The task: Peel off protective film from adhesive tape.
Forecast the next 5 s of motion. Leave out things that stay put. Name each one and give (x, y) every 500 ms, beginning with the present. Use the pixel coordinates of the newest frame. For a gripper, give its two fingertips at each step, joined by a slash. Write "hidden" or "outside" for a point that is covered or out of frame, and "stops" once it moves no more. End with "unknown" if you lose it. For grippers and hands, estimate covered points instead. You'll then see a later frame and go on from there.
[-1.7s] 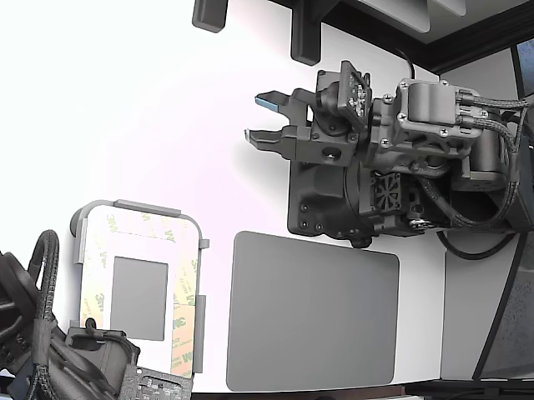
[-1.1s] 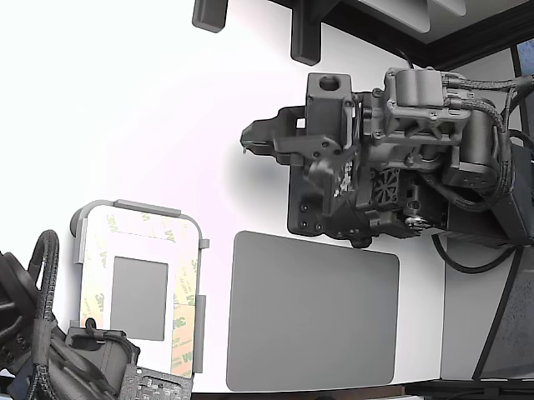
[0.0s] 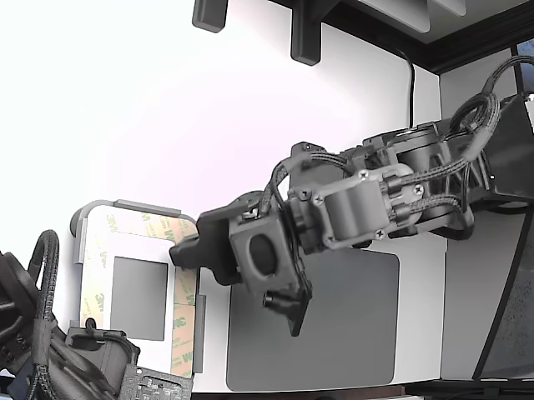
right gripper: (170, 253)/(178, 260) (164, 305)/(172, 309) (155, 338)/(164, 341) (152, 350)/(161, 352) (148, 357)/(158, 358) (148, 359)/(157, 359) (149, 359)/(158, 360) stops

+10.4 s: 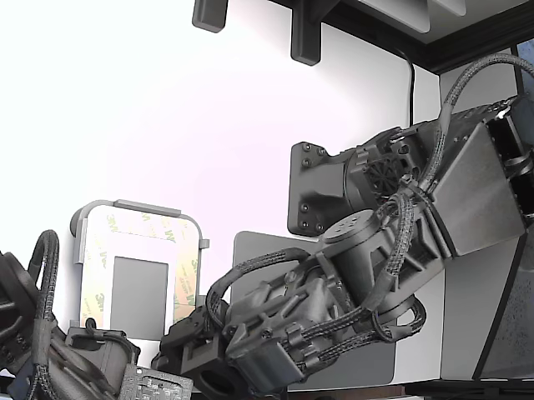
right gripper: (151, 364)/(159, 365) (155, 365)/(163, 366) (157, 365)/(165, 366) (159, 365)/(167, 366) (160, 363)/(168, 364) (162, 362)/(169, 363) (160, 362)/(168, 363) (157, 358)/(166, 360) (155, 353)/(164, 356) (166, 331)/(174, 334) (186, 298)/(193, 302)

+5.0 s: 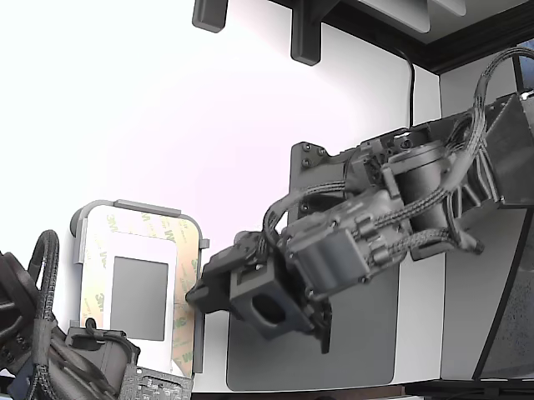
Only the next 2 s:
right gripper: (186, 298)/(193, 302) (245, 226)/(253, 233) (263, 123)/(281, 80) (259, 116)/(259, 125) (257, 112)/(246, 152)

